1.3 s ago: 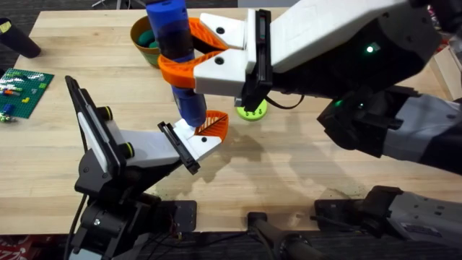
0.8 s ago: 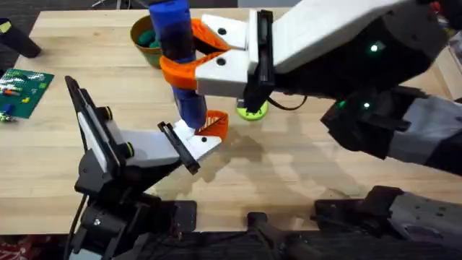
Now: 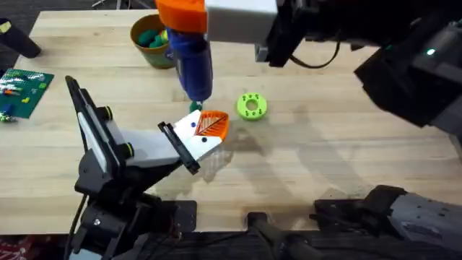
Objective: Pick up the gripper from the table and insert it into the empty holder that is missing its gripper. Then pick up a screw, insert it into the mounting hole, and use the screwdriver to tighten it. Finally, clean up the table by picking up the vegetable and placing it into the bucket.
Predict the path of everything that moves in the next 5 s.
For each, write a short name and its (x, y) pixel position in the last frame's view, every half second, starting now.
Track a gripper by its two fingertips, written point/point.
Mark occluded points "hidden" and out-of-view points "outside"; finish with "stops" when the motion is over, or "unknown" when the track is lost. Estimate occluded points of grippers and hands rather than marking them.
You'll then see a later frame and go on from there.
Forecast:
blue electric screwdriver: (184, 16) (168, 28) (158, 39) (158, 43) (169, 38) (179, 37) (174, 43) (169, 50) stops
robot's right gripper: outside outside outside (122, 26)/(122, 23) (131, 7)/(131, 4) (150, 4)/(150, 2) (143, 15)/(143, 13) (143, 28)/(143, 25) (136, 36)/(135, 34) (141, 36)/(140, 34) (141, 37)/(140, 34)

